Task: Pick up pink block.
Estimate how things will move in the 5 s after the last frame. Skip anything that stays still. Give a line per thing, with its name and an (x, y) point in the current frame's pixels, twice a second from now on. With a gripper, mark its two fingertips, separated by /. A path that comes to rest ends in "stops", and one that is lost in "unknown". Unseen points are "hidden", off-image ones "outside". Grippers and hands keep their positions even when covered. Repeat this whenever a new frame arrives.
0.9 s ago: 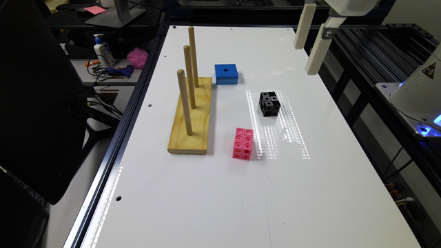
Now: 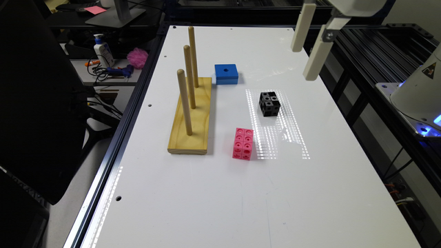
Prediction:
white robot gripper: (309, 79)/(296, 50) (289, 89)/(278, 59) (274, 103)/(265, 72) (266, 119)/(259, 86) (257, 131)/(252, 98) (249, 142)/(245, 109) (246, 149)/(243, 116) (244, 158)/(241, 126) (243, 162)/(241, 130) (242, 169)/(241, 138) (242, 163)/(241, 137)

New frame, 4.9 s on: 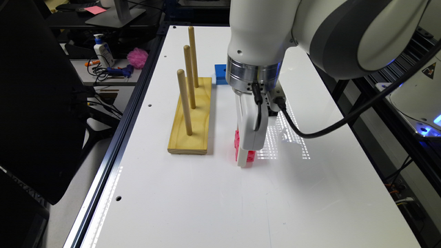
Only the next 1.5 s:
pink block: (245, 146) (248, 132) (250, 119) (253, 105)
white robot gripper: (241, 165)/(240, 140) (244, 152)/(242, 126) (246, 140)/(244, 113) (249, 127)/(246, 99)

